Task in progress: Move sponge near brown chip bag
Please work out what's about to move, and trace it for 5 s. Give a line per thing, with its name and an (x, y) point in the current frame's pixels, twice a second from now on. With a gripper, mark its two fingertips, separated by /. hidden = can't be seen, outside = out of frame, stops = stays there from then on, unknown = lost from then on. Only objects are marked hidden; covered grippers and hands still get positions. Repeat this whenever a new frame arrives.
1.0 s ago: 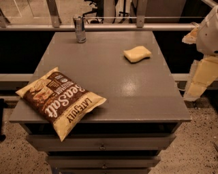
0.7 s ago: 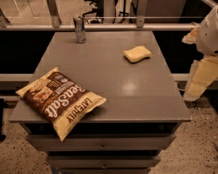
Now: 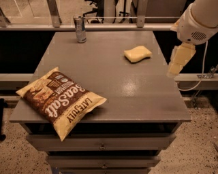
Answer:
yellow sponge: (137, 54) (137, 54) (137, 54) (137, 54) (137, 54) (135, 55) (132, 56) (126, 61) (111, 76) (103, 84) (98, 87)
robot gripper: (171, 75)/(172, 28) (161, 65)/(168, 26) (152, 60)/(165, 31) (143, 61)/(155, 39) (138, 59)/(143, 49) (137, 59)/(141, 49) (136, 59)/(138, 49) (131, 63)/(132, 53) (118, 78)/(118, 66) (109, 85)/(108, 73) (104, 87)/(103, 74)

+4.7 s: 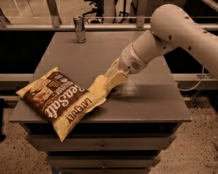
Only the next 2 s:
robot gripper: (106, 87)/(105, 75) (103, 88)/(102, 73) (104, 93)/(102, 67) (109, 97)/(107, 59) (118, 93)/(118, 54)

